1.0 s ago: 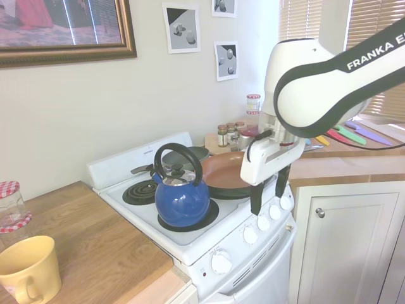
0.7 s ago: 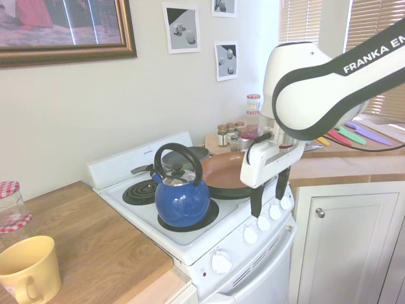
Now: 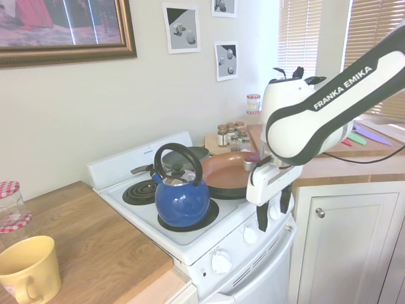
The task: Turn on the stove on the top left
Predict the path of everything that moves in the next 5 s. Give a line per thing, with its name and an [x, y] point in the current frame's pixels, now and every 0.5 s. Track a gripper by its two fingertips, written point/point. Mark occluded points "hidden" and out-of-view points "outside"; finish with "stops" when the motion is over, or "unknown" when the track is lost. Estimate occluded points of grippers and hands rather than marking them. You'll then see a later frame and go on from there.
gripper: [282, 212]/[266, 227] [283, 214]/[272, 225] [281, 218]/[276, 223] [273, 218]/[273, 218] [271, 218]/[271, 218] [270, 217]/[270, 217] [267, 217]/[267, 217] [263, 220]/[263, 220] [262, 222]/[262, 222] [265, 228]/[265, 228] [264, 229]/[264, 229]

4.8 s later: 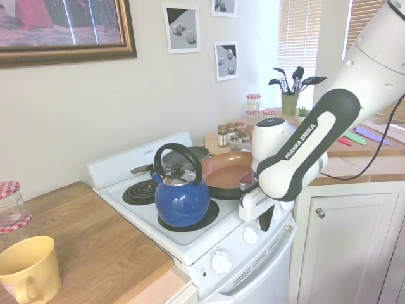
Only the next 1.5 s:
gripper: [265, 228]/[265, 228] [264, 226]/[264, 226] [274, 214]/[274, 214] [279, 211]/[273, 215]

